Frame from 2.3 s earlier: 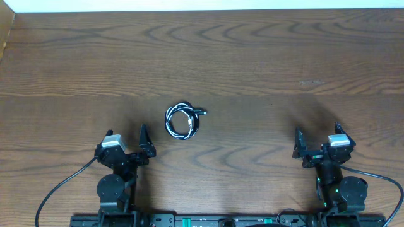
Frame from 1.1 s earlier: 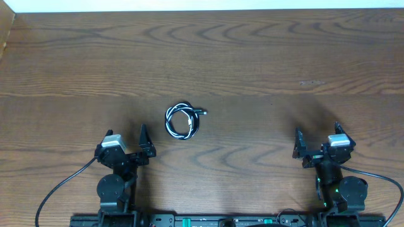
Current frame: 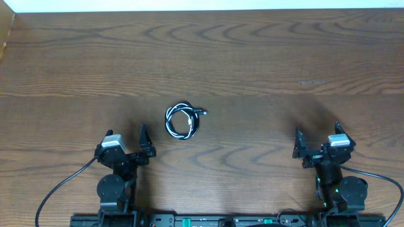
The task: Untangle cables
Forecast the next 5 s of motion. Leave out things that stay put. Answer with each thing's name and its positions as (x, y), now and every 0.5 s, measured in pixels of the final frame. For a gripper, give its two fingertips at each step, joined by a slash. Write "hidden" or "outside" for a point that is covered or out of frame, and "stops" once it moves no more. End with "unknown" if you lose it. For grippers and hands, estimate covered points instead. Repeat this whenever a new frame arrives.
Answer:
robot's left gripper: (113, 131)/(144, 126) (113, 131)/(144, 126) (113, 131)/(144, 126) (113, 131)/(144, 126) (113, 131)/(144, 126) (113, 131)/(144, 126) (113, 131)/(144, 126) (118, 130)/(149, 127) (113, 122)/(153, 134) (103, 127)/(147, 141) (109, 92)/(150, 99)
robot's right gripper: (297, 128)/(332, 124) (297, 128)/(332, 124) (297, 128)/(332, 124) (297, 128)/(332, 124) (297, 128)/(332, 124) (297, 128)/(332, 124) (298, 127)/(334, 123) (292, 128)/(327, 119) (293, 141)/(334, 119) (309, 155)/(359, 131) (307, 114)/(350, 93)

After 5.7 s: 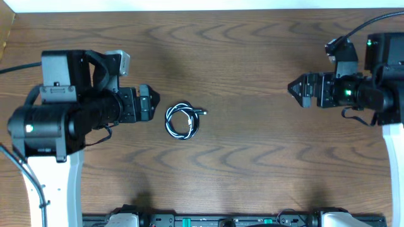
robot's left gripper: (127, 98)/(157, 98) (144, 98)/(146, 98) (138, 106)/(167, 101) (153, 102)/(154, 101) (156, 119)/(163, 117) (157, 119)/(165, 117) (159, 123)/(167, 120) (159, 118)/(167, 116) (159, 117)/(167, 114) (160, 123)/(168, 121) (162, 118)/(163, 118)
robot's right gripper: (289, 86)/(321, 86) (302, 85)/(304, 85) (287, 84)/(318, 87) (292, 84)/(313, 86) (302, 85)/(303, 85) (300, 85)/(305, 85) (300, 85)/(305, 85) (299, 90)/(303, 90) (297, 92)/(301, 93) (288, 96)/(288, 96) (269, 92)/(273, 93)

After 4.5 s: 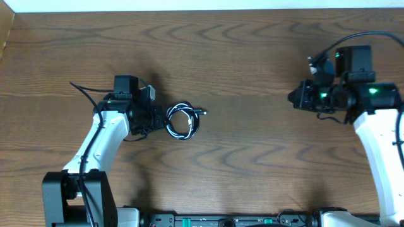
black cable: (184, 119) (184, 119) (185, 119) (188, 117) (191, 115) stops
white cable: (182, 121) (182, 121) (182, 121) (186, 118) (189, 116) stops
robot's left gripper: (160, 123)/(168, 121) (162, 118)/(163, 118) (163, 120)/(173, 117) (172, 108)/(173, 107) (177, 106)/(178, 106) (176, 106)/(182, 105) (172, 105)/(179, 104) (171, 106)/(178, 105) stops
robot's right gripper: (288, 96)/(288, 96) (269, 92)/(273, 93) (255, 93)/(261, 94) (255, 93)/(257, 93) (241, 97)/(241, 97) (217, 102)/(220, 102) (207, 114)/(209, 113) (205, 118)/(208, 118) (205, 115)/(210, 115) (201, 117)/(209, 116) (200, 117)/(215, 114)

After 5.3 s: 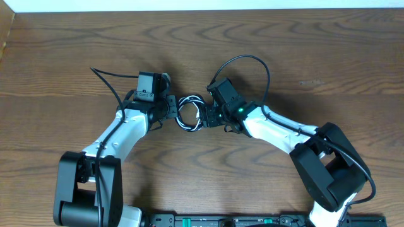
robot's left gripper: (168, 106)/(178, 105) (168, 106)/(178, 105) (168, 106)/(178, 105) (169, 108)/(175, 108) (160, 109)/(169, 107) (159, 109)/(170, 107) (159, 109)/(170, 107) (148, 113)/(160, 110) (148, 113)/(163, 108) (164, 111)/(181, 108) (161, 112)/(181, 109)

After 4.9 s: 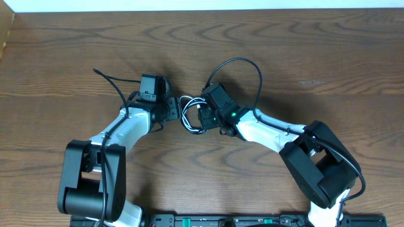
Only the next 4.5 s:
black cable: (196, 117) (196, 117) (195, 116) (195, 116) (195, 116) (195, 117) (192, 119) (188, 116) (183, 114) (175, 110)
white cable: (194, 113) (193, 114) (193, 115) (193, 115) (193, 115) (193, 116) (191, 118) (186, 116) (181, 114) (174, 110)
robot's left gripper: (163, 111)/(180, 108) (156, 111)/(176, 107) (163, 115)/(182, 111) (166, 111)/(180, 108) (162, 112)/(177, 109) (175, 115)/(182, 114) (176, 114)/(177, 114) (168, 113)/(169, 113) (162, 113)/(165, 112) (150, 114)/(155, 113)

